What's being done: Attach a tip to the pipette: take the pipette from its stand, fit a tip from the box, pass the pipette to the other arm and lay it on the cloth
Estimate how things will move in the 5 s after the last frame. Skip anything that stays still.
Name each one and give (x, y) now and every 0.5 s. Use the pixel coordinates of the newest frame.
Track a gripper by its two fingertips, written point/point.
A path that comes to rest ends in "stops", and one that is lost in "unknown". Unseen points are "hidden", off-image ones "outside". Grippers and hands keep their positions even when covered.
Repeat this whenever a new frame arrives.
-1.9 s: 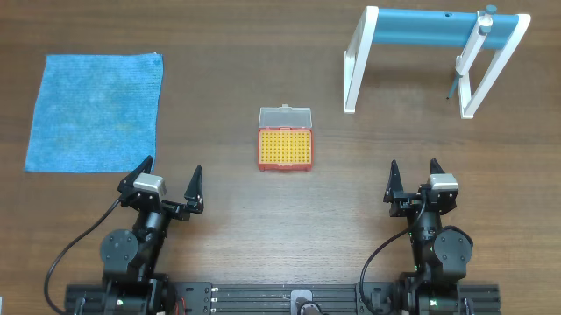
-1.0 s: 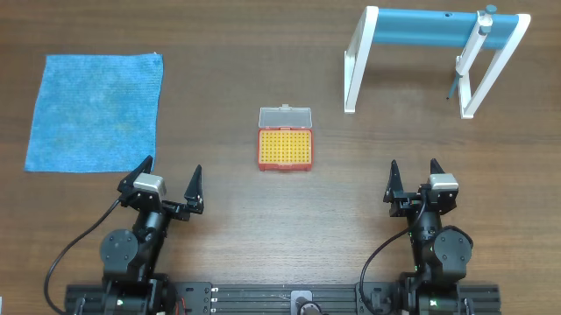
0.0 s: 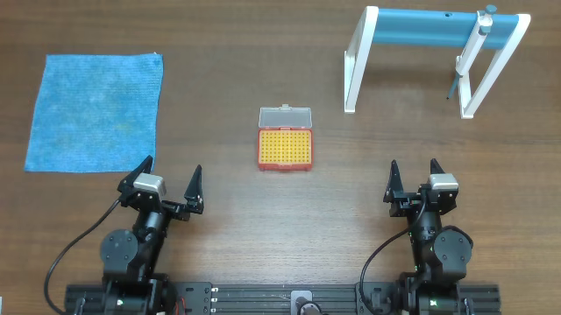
robot's right gripper: (393, 163)/(428, 162) (393, 163)/(428, 162) (393, 163)/(428, 161) (393, 163)/(428, 161) (420, 137)/(459, 140) (463, 88)/(505, 88) (451, 60)/(485, 55) (444, 61)/(476, 59) (447, 56)/(477, 55) (450, 53)/(476, 52) (455, 52)/(469, 52)

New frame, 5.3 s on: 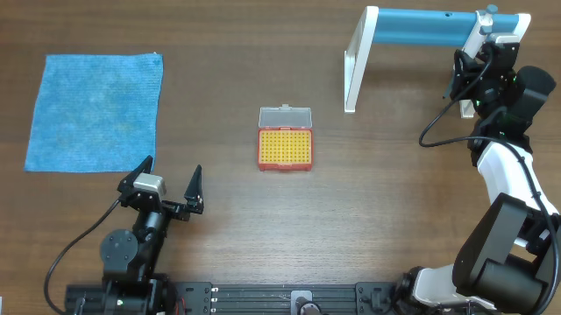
white and blue pipette: (471, 48) (471, 47) (449, 50) (421, 53) (363, 77) (305, 102) (283, 111) (284, 112) (285, 114) stops
robot's right gripper: (458, 52)/(466, 52) (460, 52)/(465, 52) (481, 47)/(488, 46) (395, 62)/(400, 57) (278, 100)/(280, 94) (271, 114)/(273, 109) (276, 120)/(278, 115) (275, 118)/(277, 114) (274, 123)/(275, 119) (278, 126)/(279, 121) (278, 126)/(279, 121)

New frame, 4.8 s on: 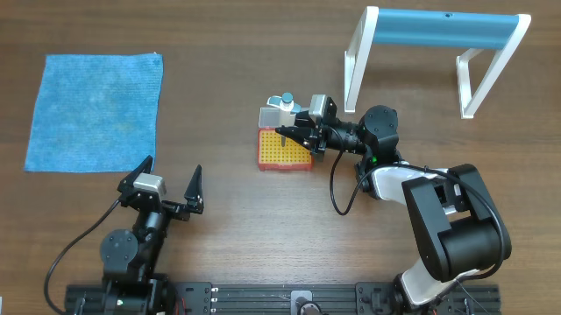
white and blue pipette: (286, 116) (287, 115) (289, 113) (289, 114) (287, 116) (286, 116) (286, 115) (285, 115) (294, 106) (284, 94) (269, 81)
yellow pipette tip: (283, 146) (283, 146) (283, 146) (283, 146) (283, 146) (283, 146) (283, 146) (283, 146) (285, 138) (279, 142) (271, 148)
robot's right gripper: (278, 126)/(279, 122) (278, 126)/(279, 121) (281, 122)/(282, 118) (280, 123)/(281, 119) (279, 125)/(280, 121) (278, 126)/(279, 121) (278, 124)/(280, 120) (278, 125)/(279, 121) (282, 118)/(283, 113) (301, 70)/(300, 63) (276, 91)/(274, 84)

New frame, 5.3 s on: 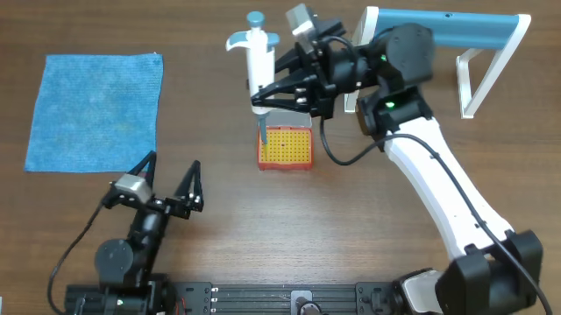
white and blue pipette: (259, 73) (252, 81) (244, 89) (232, 93) (218, 95) (214, 96) (215, 98) (208, 103) (144, 81) (90, 73) (71, 97)
yellow pipette tip: (266, 152) (264, 161) (262, 171) (252, 176) (240, 180) (235, 183) (236, 185) (226, 186) (193, 153) (158, 137) (122, 166)
robot's left gripper: (157, 149)/(197, 159) (167, 144)/(178, 158) (214, 63)/(217, 79) (232, 62)/(229, 86) (231, 64)/(230, 77) (229, 65)/(229, 71) (231, 68)/(231, 73) (225, 72)/(224, 79) (144, 34)/(146, 38) (73, 41)/(79, 38) (52, 61)/(59, 57)
robot's right gripper: (251, 96)/(250, 91) (250, 100)/(248, 97) (244, 108)/(243, 105) (223, 106)/(222, 102) (211, 114)/(210, 111) (209, 115)/(209, 112) (210, 117)/(208, 105) (245, 91)/(240, 68) (316, 59)/(312, 38) (315, 55)/(312, 37) (315, 42)/(313, 27)

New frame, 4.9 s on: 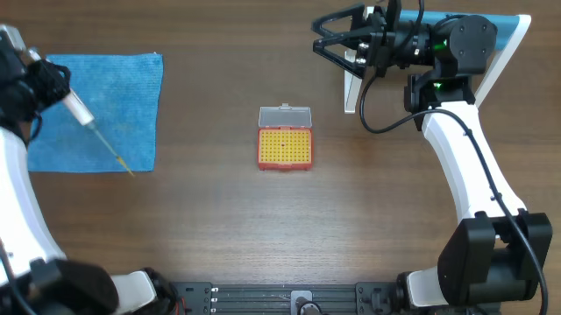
white and blue pipette: (70, 100) (75, 88) (94, 87) (106, 87) (110, 89) (110, 89) (112, 93) stops
yellow pipette tip: (125, 166) (110, 165) (119, 156) (129, 153) (132, 155) (134, 152) stops
robot's left gripper: (58, 67)/(65, 63) (74, 72)/(81, 69) (94, 72)/(101, 70) (104, 66)/(111, 63) (110, 74)/(117, 71) (109, 71)/(115, 68) (98, 75)/(126, 63) (83, 73)/(120, 58) outside/(58, 50) outside/(54, 246) outside
robot's right gripper: (315, 44)/(313, 28) (304, 39)/(303, 30) (304, 36)/(303, 29) (293, 42)/(292, 37) (293, 42)/(292, 37) (293, 42)/(292, 37) (293, 42)/(292, 37) (294, 42)/(293, 36) (297, 45)/(296, 37) stops

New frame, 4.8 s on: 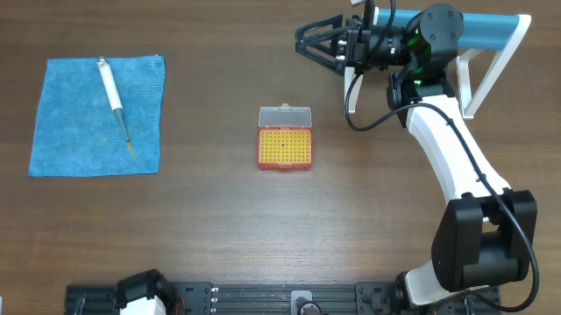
robot's left gripper: outside outside/(90, 243) (68, 157)/(142, 164) (108, 143)/(169, 152) (145, 149)/(194, 160) (137, 155)/(185, 158) (133, 156)/(180, 156) stops
robot's right gripper: (297, 45)/(296, 37) (297, 45)/(296, 37) (297, 45)/(296, 37) (297, 45)/(296, 37) (297, 45)/(296, 37) (297, 46)/(296, 37) (297, 46)/(296, 37) (297, 46)/(297, 37) (316, 48)/(344, 27) (418, 101)/(462, 99) (415, 155)/(449, 163)

